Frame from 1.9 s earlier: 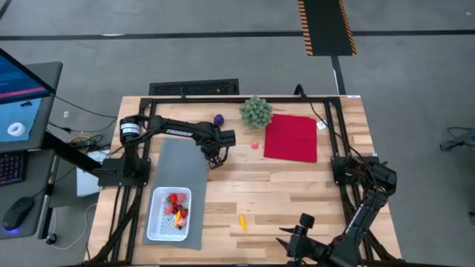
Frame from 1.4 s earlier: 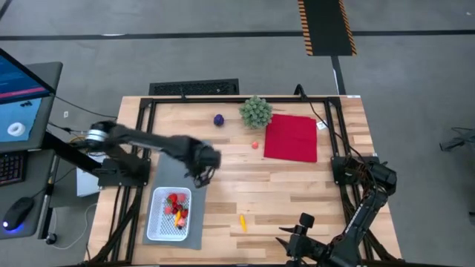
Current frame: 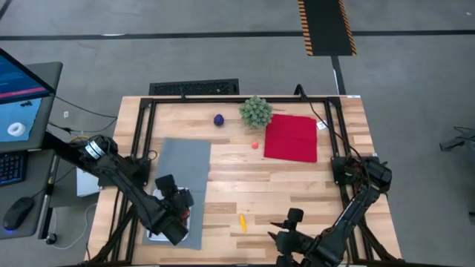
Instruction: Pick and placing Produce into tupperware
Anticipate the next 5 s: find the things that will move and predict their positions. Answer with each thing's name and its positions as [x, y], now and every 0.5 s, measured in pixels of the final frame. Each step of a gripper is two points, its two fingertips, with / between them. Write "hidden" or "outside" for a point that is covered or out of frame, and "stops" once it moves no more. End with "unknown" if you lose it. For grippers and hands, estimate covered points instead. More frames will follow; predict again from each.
robot's left gripper: [178, 190]/[181, 200] [217, 198]/[218, 207] [235, 191]/[234, 196] [223, 199]/[221, 205] [219, 201]/[218, 206] [217, 203]/[216, 208] [217, 203]/[216, 208] [218, 201]/[217, 206] [218, 201]/[217, 206] [218, 201]/[217, 206] [214, 198]/[213, 203]
robot's right gripper: [268, 231]/[270, 222] [263, 226]/[265, 217] [257, 202]/[259, 193] [243, 240]/[242, 231] [234, 227]/[241, 218] [241, 221]/[248, 212] [242, 221]/[246, 216] [252, 224]/[256, 217] [250, 226]/[257, 214] [254, 221]/[256, 218] [236, 215]/[236, 215]

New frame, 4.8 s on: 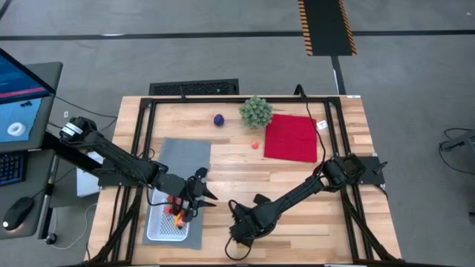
robot's left gripper: [218, 201]/[217, 206] [195, 198]/[192, 203] [187, 199]/[183, 205] [188, 197]/[185, 202] [192, 187]/[190, 193] [209, 157]/[210, 161] [212, 131]/[215, 133] [216, 109]/[227, 116] [221, 111]/[231, 118] [215, 112]/[225, 118] [212, 120]/[223, 125]
robot's right gripper: [249, 219]/[250, 219] [204, 220]/[204, 220] [182, 206]/[182, 206] [175, 216]/[174, 207] [216, 205]/[216, 194] [267, 217]/[270, 208] [283, 232]/[287, 222] [288, 225]/[293, 215] stops

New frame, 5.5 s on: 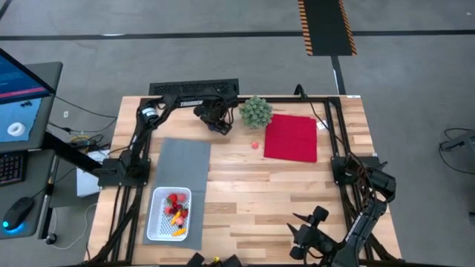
purple toy grapes: [212, 126] hidden hidden hidden hidden hidden hidden hidden [167, 220] stops
robot's left gripper: [209, 126]/[215, 131] [200, 136]/[203, 145] [191, 172]/[195, 182] [172, 203]/[177, 212] [159, 204]/[166, 214] [166, 199]/[172, 214] [188, 192]/[192, 209] [185, 200]/[189, 218] [182, 203]/[186, 221] stops
robot's right gripper: [287, 223]/[293, 213] [287, 223]/[293, 213] [286, 225]/[292, 215] [285, 228]/[290, 218] [281, 233]/[286, 223] [278, 230]/[283, 219] [260, 188]/[264, 178] [252, 157]/[254, 150] [248, 146]/[249, 141] [248, 141]/[252, 136] [249, 143]/[255, 135]

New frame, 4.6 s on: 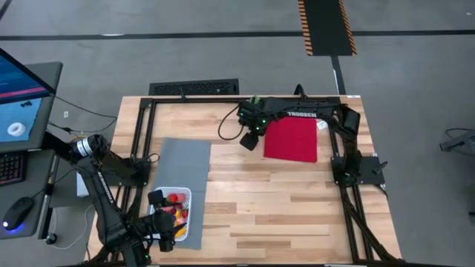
small pink toy peach: hidden hidden hidden hidden hidden [195, 205] [185, 207] [172, 208] hidden hidden hidden
robot's left gripper: [182, 204]/[186, 222] [183, 205]/[187, 223] [183, 205]/[187, 223] [183, 204]/[187, 222] [183, 204]/[186, 223] [182, 211]/[185, 230] [177, 216]/[179, 235] [176, 216]/[179, 235] [178, 213]/[181, 232] [193, 205]/[196, 223] [235, 211]/[232, 230]
robot's right gripper: [249, 142]/[253, 136] [252, 145]/[258, 137] [252, 150]/[258, 142] [248, 149]/[249, 146] [221, 190]/[221, 185] [200, 214]/[198, 208] [187, 212]/[186, 206] [178, 212]/[175, 199] [203, 202]/[201, 189] [250, 206]/[249, 190] [303, 226]/[306, 209]

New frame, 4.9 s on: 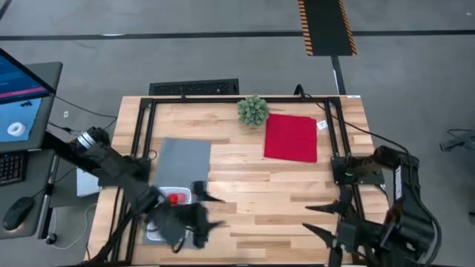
robot's left gripper: [218, 199]/[220, 217] [258, 182]/[251, 198] [222, 164]/[216, 179] [194, 171]/[188, 185] [190, 170]/[183, 184] [185, 168]/[180, 182] [181, 174]/[174, 188] [182, 166]/[177, 181] [185, 164]/[181, 178] [187, 159]/[184, 174] [187, 159]/[184, 173]
robot's right gripper: [301, 222]/[304, 205] [313, 226]/[315, 210] [329, 210]/[328, 196] [329, 198]/[326, 185] [323, 191]/[320, 179] [318, 185]/[316, 174] [327, 184]/[323, 173] [324, 167]/[322, 155] [318, 160]/[319, 149] [318, 150]/[318, 140] [316, 153]/[316, 146]

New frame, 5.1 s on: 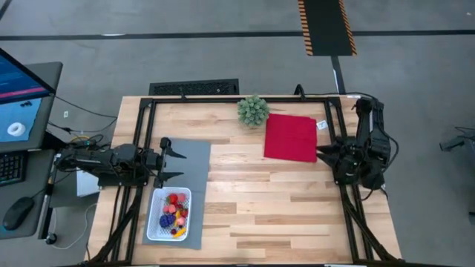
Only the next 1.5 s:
robot's right gripper: [316, 154]/[315, 147] [314, 162]/[314, 155] stops

